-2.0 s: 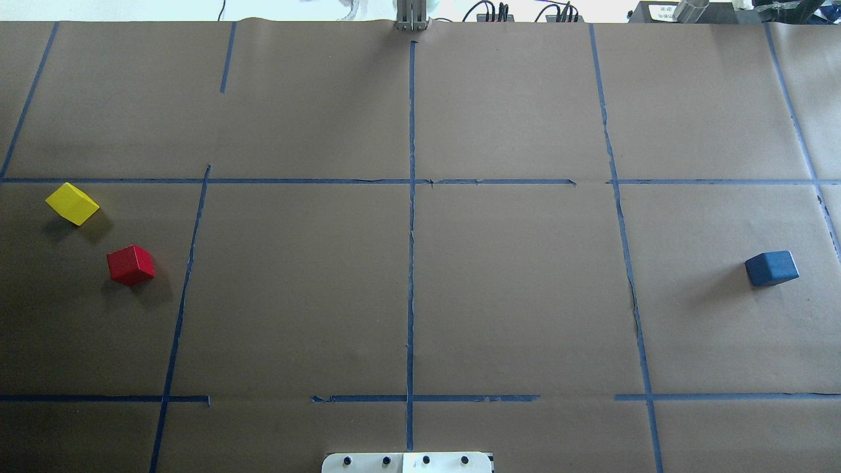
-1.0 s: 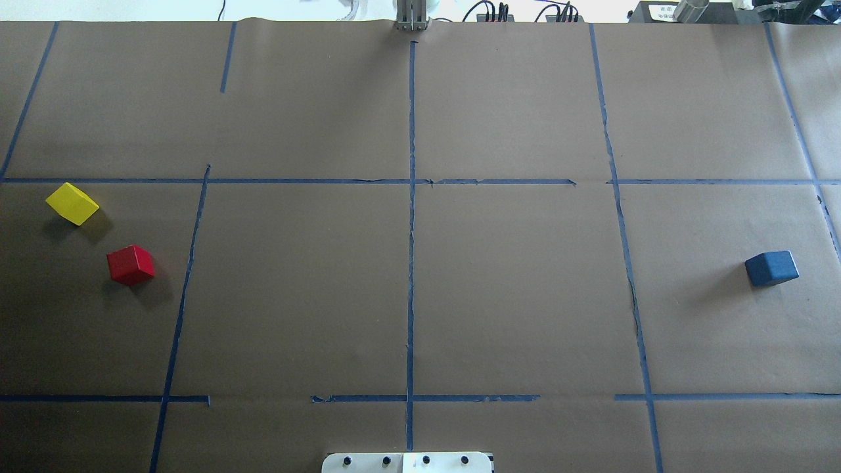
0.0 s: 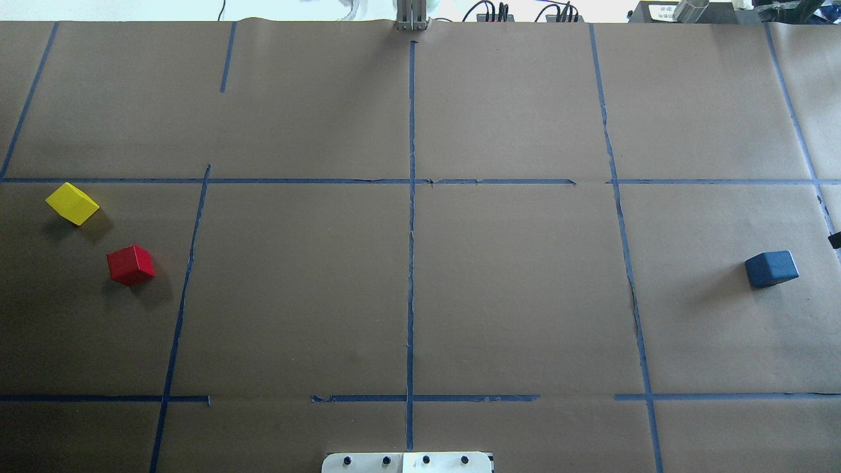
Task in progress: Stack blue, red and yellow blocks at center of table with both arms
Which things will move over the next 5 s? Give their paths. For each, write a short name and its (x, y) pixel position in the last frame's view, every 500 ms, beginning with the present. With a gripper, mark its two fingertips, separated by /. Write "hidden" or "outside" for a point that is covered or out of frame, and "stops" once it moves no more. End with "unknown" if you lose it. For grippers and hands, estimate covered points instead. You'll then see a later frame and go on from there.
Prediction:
blue block: (771, 269) (771, 269) (771, 269) (771, 269) (700, 254) (539, 243) (436, 241) (422, 247) (409, 253) stops
robot's right gripper: (798, 244)/outside (769, 260)/(814, 255) (758, 266)/(802, 260) (756, 269)/(786, 264) (690, 254)/(716, 251) (520, 240)/(548, 240) (416, 240)/(445, 242) (404, 247)/(432, 249) (396, 247)/(424, 250) (390, 249)/(426, 253) (394, 213)/(446, 221)

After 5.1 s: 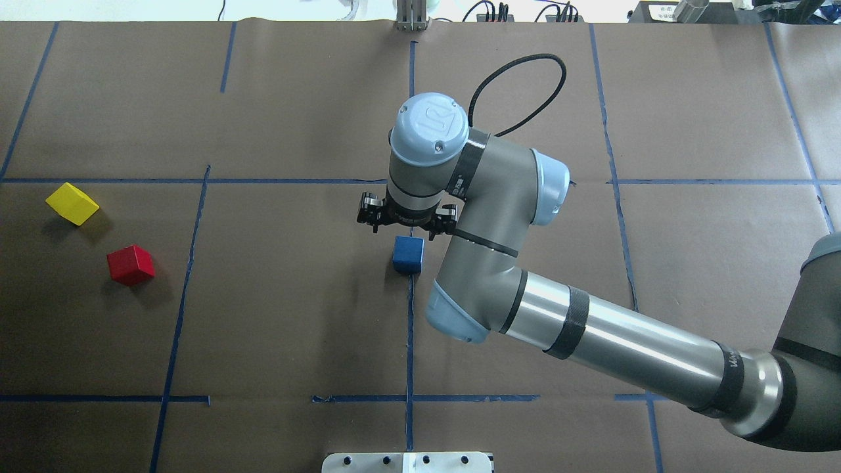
red block: (130, 265) (130, 265) (130, 265) (130, 265) (130, 265) (160, 247) (245, 213) (323, 209) (402, 216) (405, 227) (406, 235)
robot's left gripper: outside (26, 255)/(78, 242) (86, 267)/(137, 255) (98, 272)/(148, 261) (110, 268)/(154, 258) (132, 260)/(161, 253) (232, 215)/(262, 207) (352, 208)/(383, 203) (391, 223)/(422, 221) (393, 238)/(423, 237) (393, 240)/(423, 240)
robot's right gripper: (404, 210)/(456, 219) (485, 210)/(539, 218) (493, 213)/(547, 221) (491, 218)/(545, 225) (488, 221)/(542, 229) (488, 221)/(542, 228) (515, 213)/(570, 222) (563, 210)/(618, 218) (576, 212)/(631, 217) stops

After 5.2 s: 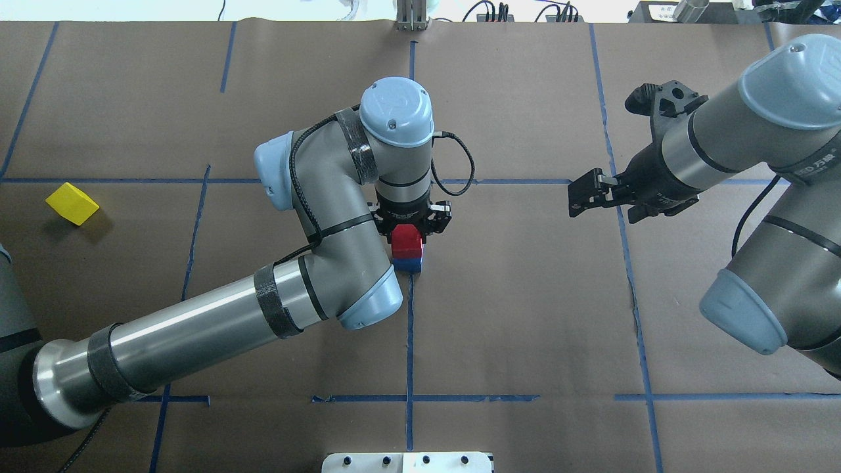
robot's left gripper: (393, 240)/(423, 240) (393, 238)/(422, 241) (393, 239)/(422, 242) (391, 239)/(425, 242) (387, 237)/(438, 243) (340, 214)/(396, 219) (195, 176)/(247, 196) (76, 152)/(115, 182) (50, 162)/(83, 190) (49, 184)/(80, 208) (49, 189)/(80, 211)
robot's right gripper: (573, 211)/(627, 216) (572, 211)/(627, 217) (572, 212)/(626, 217) (571, 212)/(626, 217) (571, 212)/(625, 217) (571, 212)/(625, 217) (579, 213)/(634, 219) (582, 222)/(637, 226) (574, 235)/(629, 239) (570, 239)/(624, 242) (568, 240)/(622, 243)

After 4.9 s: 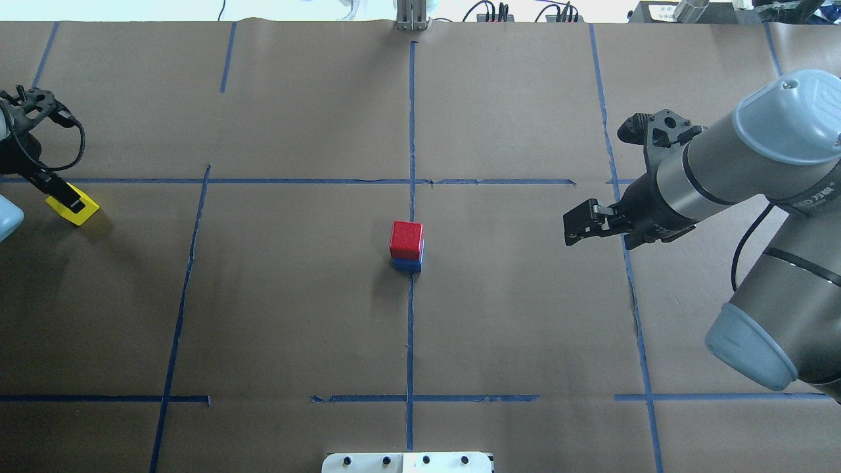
yellow block: (72, 204) (72, 204) (73, 204) (137, 209) (236, 216) (336, 224) (399, 244) (415, 236) (409, 229) stops
robot's left gripper: (49, 188)/(79, 211) (52, 189)/(82, 212) (58, 194)/(83, 213) (81, 186)/(101, 197) (191, 190)/(218, 192) (323, 223)/(357, 223) (389, 244)/(422, 245) (399, 235)/(432, 236) (393, 227)/(425, 229) stops

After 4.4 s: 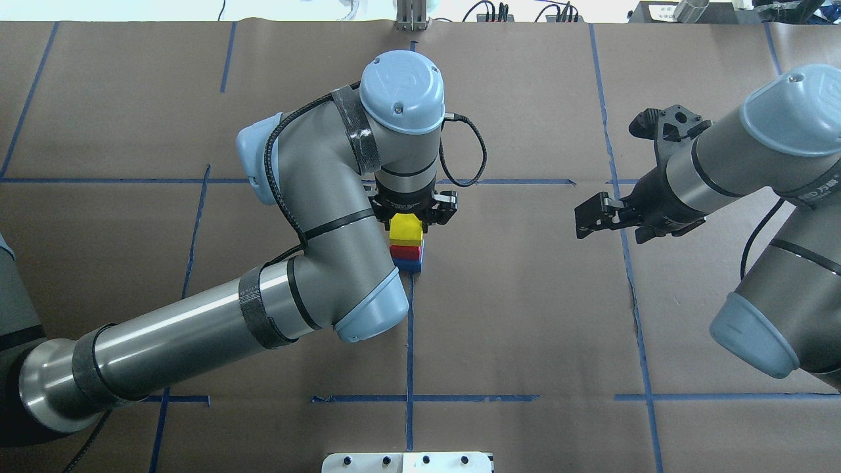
robot's left gripper: (391, 226)/(424, 229) (392, 227)/(424, 229) (388, 229)/(423, 231) (379, 225)/(434, 228) (360, 196)/(420, 197) (226, 200)/(283, 210) (41, 190)/(93, 215) outside outside outside outside
robot's right gripper: (580, 232)/(635, 237) (580, 232)/(635, 236) (580, 232)/(634, 237) (579, 232)/(633, 236) (584, 229)/(639, 234) (640, 211)/(695, 217) (765, 218)/(818, 214) outside outside outside outside

